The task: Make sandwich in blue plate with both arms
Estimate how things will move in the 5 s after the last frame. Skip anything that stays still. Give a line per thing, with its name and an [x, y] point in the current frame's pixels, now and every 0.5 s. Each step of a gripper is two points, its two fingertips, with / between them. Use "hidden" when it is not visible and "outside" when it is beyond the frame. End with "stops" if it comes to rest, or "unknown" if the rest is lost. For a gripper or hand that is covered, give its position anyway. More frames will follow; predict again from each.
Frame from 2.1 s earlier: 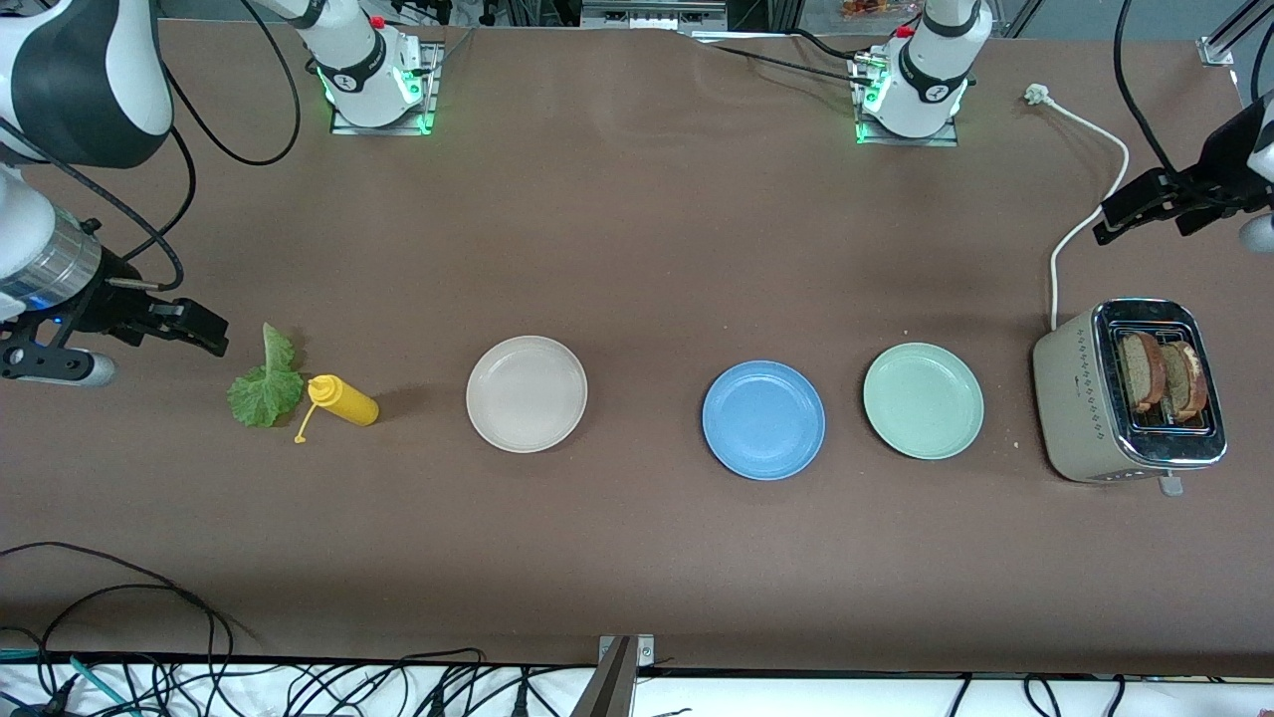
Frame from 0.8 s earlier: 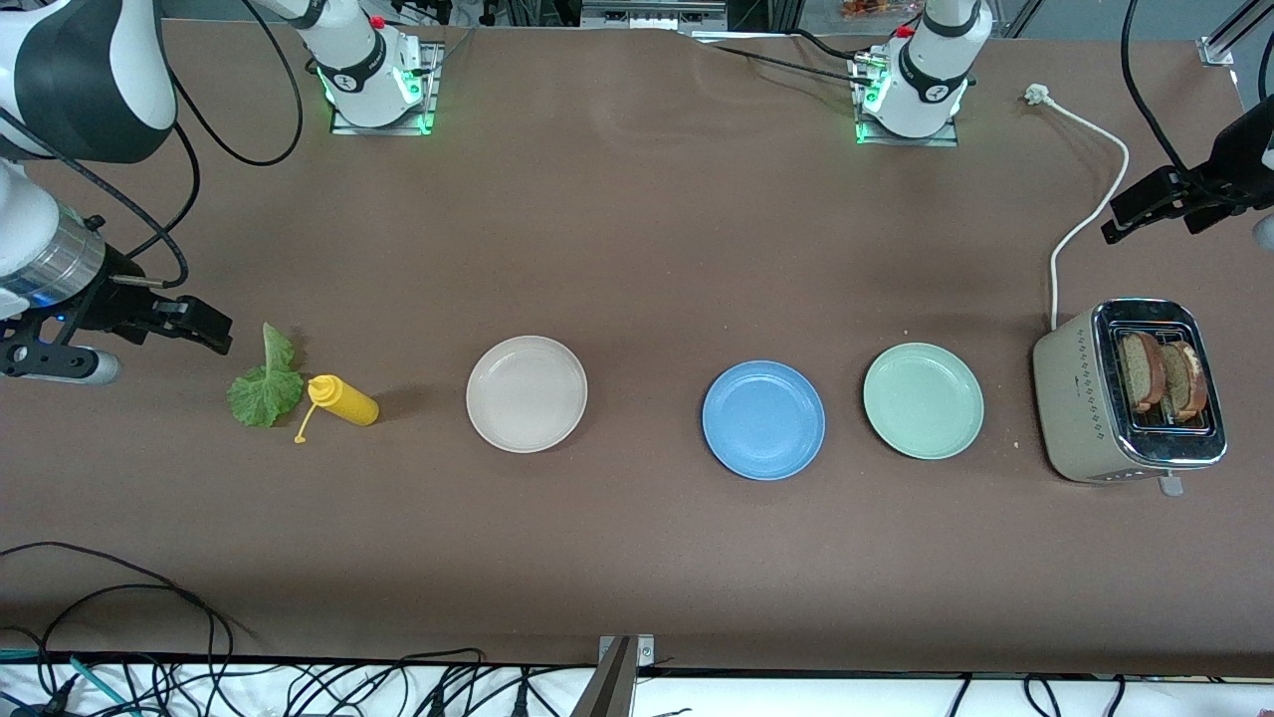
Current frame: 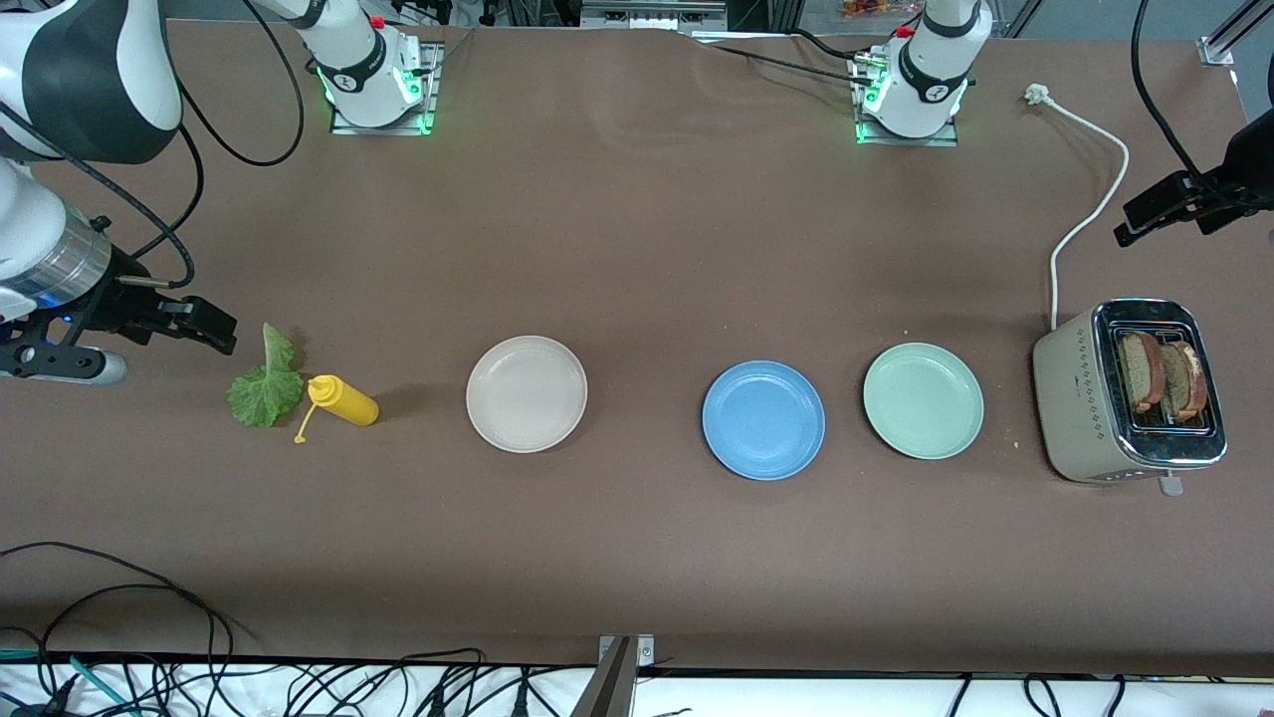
robot's left gripper: [1120, 238]/[1196, 227] [1126, 238]/[1202, 226] [1127, 239]/[1202, 227] [1126, 240]/[1202, 228] [1126, 240]/[1201, 228] [1126, 241]/[1201, 229] [1126, 247]/[1200, 234] [1125, 266]/[1202, 250] [1122, 296]/[1195, 281] [1115, 332]/[1186, 324] [1121, 367]/[1189, 360]

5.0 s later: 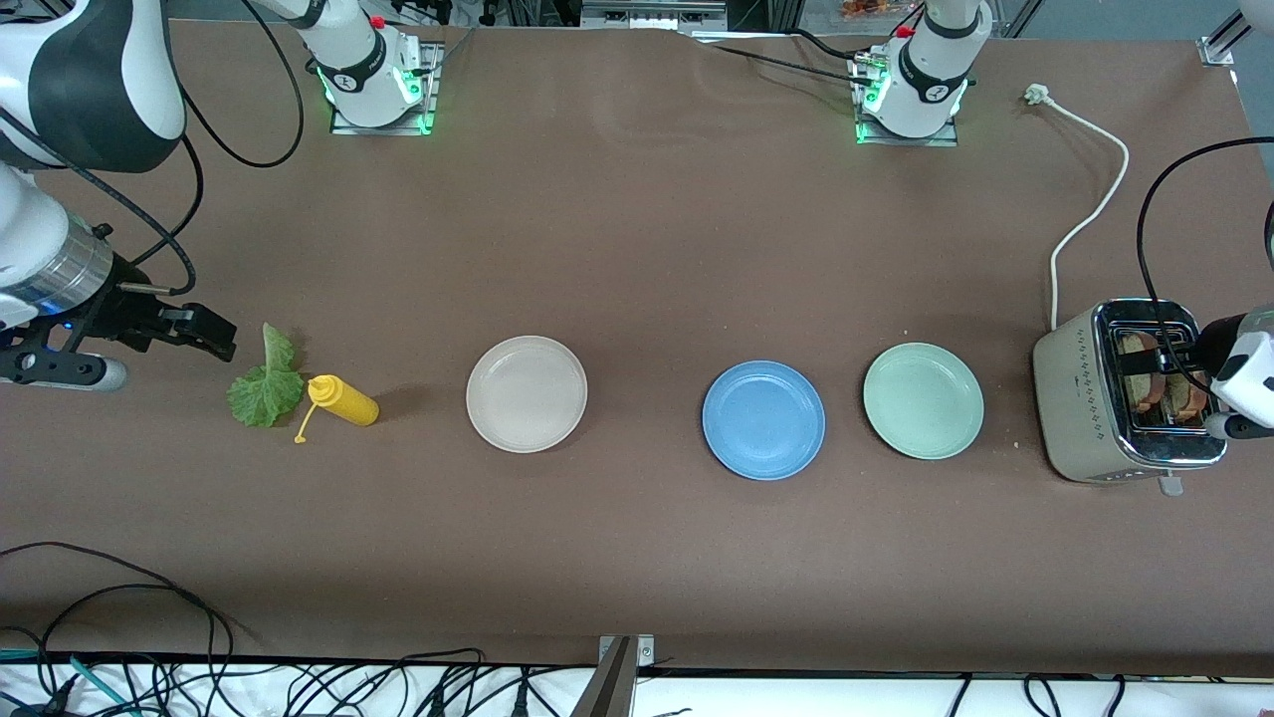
bread slice: [1131, 374] [1131, 374] [1131, 374] [1131, 374] [1132, 373] [1137, 368] [1144, 347] [1147, 336] [1070, 348] [968, 366] [865, 384]
robot's left gripper: [1121, 365]/[1189, 358] [1118, 371]/[1180, 363] [1105, 368]/[1162, 361] [1120, 365]/[1145, 362] [1131, 363]/[1138, 362] [1144, 356]/[1149, 355] [1165, 322]/[1171, 321] [1173, 305]/[1179, 305] [1120, 315]/[1126, 315] [1009, 346]/[1013, 346] [889, 366]/[892, 366]

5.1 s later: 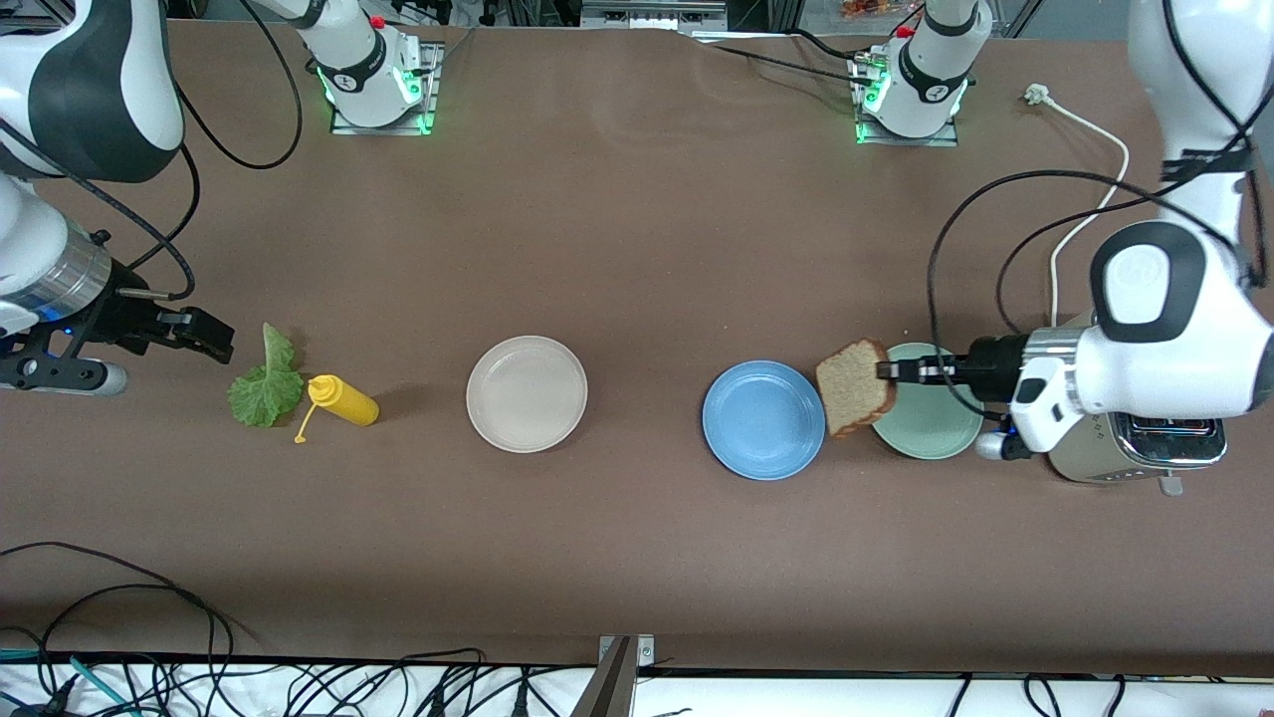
bread slice: [854, 386] [783, 407] [762, 416] [753, 411] stops
robot's left gripper: [875, 369]/[878, 369] [800, 393]/[802, 393] [786, 402]/[788, 402] [772, 393]/[774, 393] [769, 389]/[771, 389] [771, 389]/[773, 389] [781, 401]/[786, 402] [811, 419]/[831, 419] [854, 417]/[887, 420] [951, 371]/[1008, 385] [1031, 278]/[1104, 290]
robot's right gripper: [147, 348]/[224, 356] [147, 348]/[224, 356] [147, 348]/[224, 357] [147, 348]/[224, 357] [148, 349]/[225, 357] [148, 349]/[225, 357] [148, 349]/[225, 357] [148, 349]/[225, 357] [148, 352]/[224, 358] [150, 350]/[217, 360] [184, 363]/[244, 372]

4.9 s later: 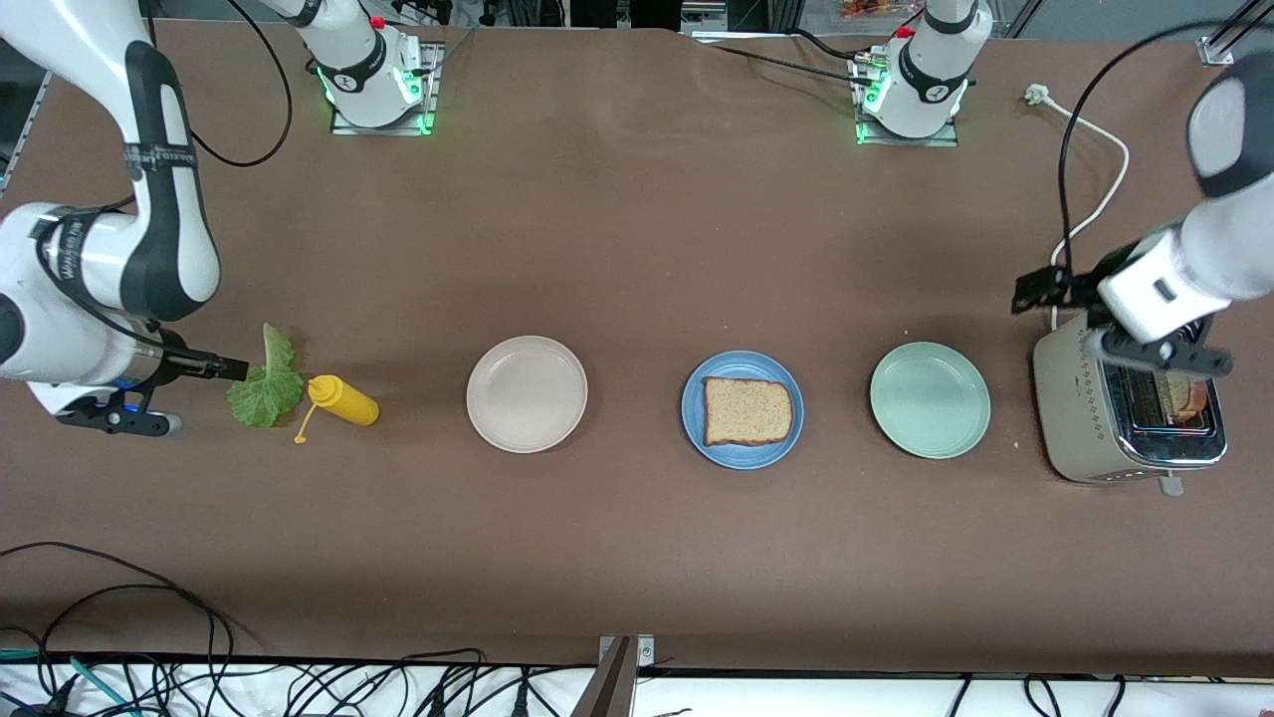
green lettuce leaf: [267, 382] [267, 382] [267, 382] [267, 382] [265, 385] [254, 391] [237, 398] [252, 413] [334, 448] [417, 483] [553, 474]
robot's left gripper: [1015, 307]/[1084, 322] [1065, 228]/[1144, 238] [1076, 232]/[1153, 237] [1052, 248]/[1128, 253] [1060, 251]/[1136, 255] [1103, 247]/[1185, 249] stops
robot's right gripper: [175, 359]/[237, 370] [215, 360]/[270, 368] [247, 359]/[297, 367] [248, 359]/[294, 365] [261, 362]/[299, 367] [276, 366]/[282, 366] [259, 383]/[264, 383] [230, 380]/[235, 380] [262, 399]/[267, 399] [412, 453]/[418, 451] [562, 448]/[566, 446]

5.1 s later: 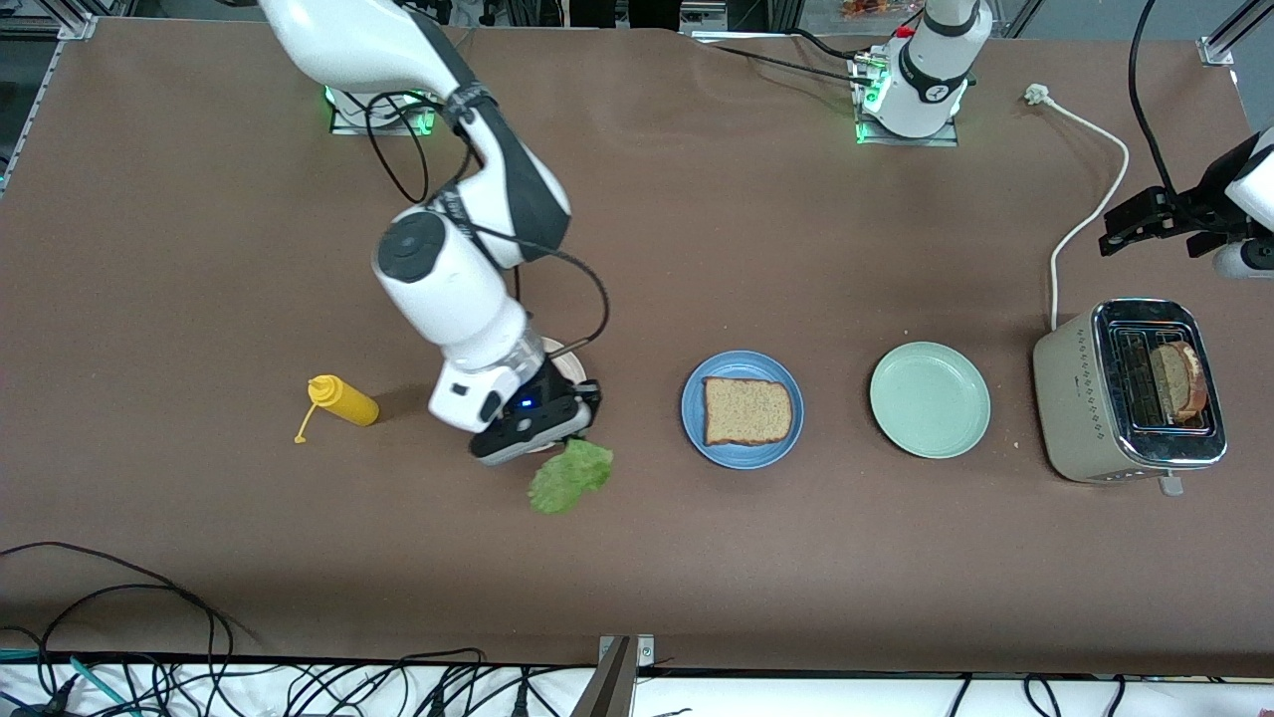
green lettuce leaf: [569, 472] [668, 441] [700, 419] [715, 411] [721, 413] stops
robot's right gripper: [575, 447]/[580, 445] [663, 422]/[667, 420] [693, 404]/[696, 401] [706, 393]/[709, 390] [710, 399]/[713, 396] [709, 402]/[714, 397] [693, 415]/[718, 392] [693, 420]/[730, 388] [667, 418]/[712, 383] [546, 392]/[607, 360] [383, 371]/[458, 347]

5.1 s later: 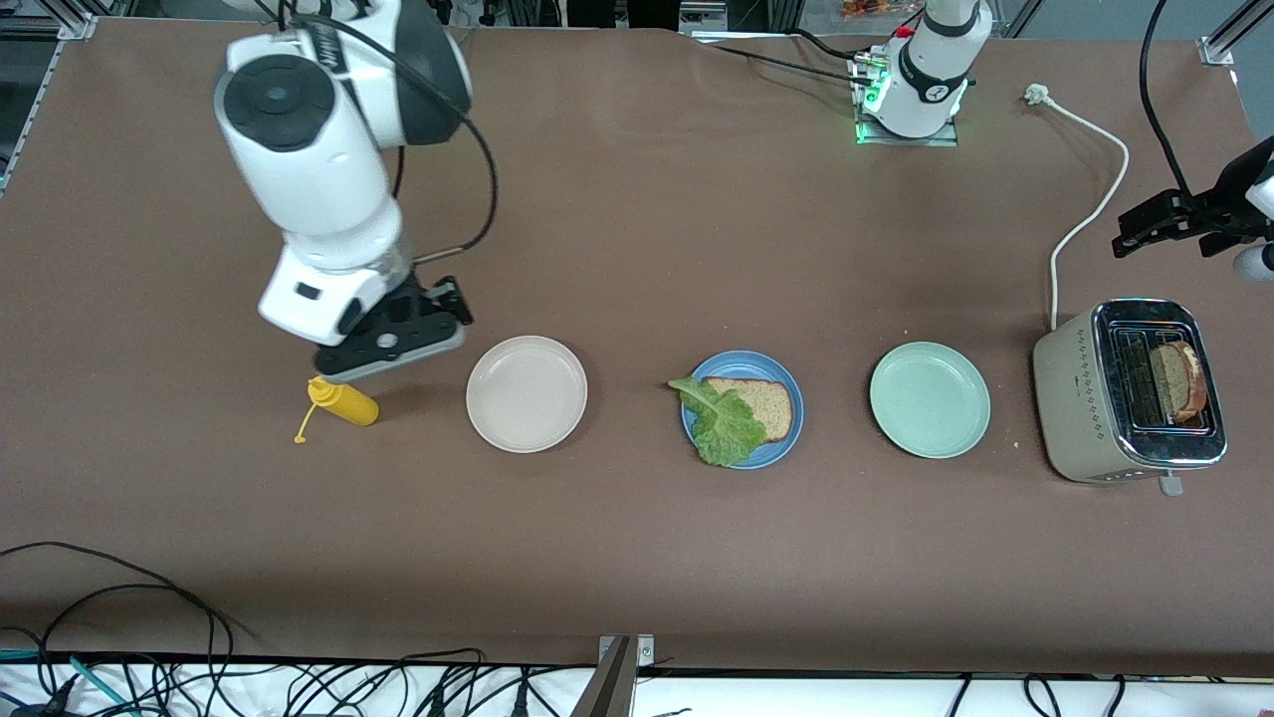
robot's right gripper: [367, 367]/[443, 344] [234, 374]/[314, 349] [207, 378]/[279, 357] [206, 376]/[275, 357] [224, 368]/[288, 352] [255, 367]/[309, 343] [250, 370]/[301, 341] [253, 379]/[298, 343] [262, 390]/[304, 351] [274, 398]/[313, 356] [286, 407]/[323, 363]

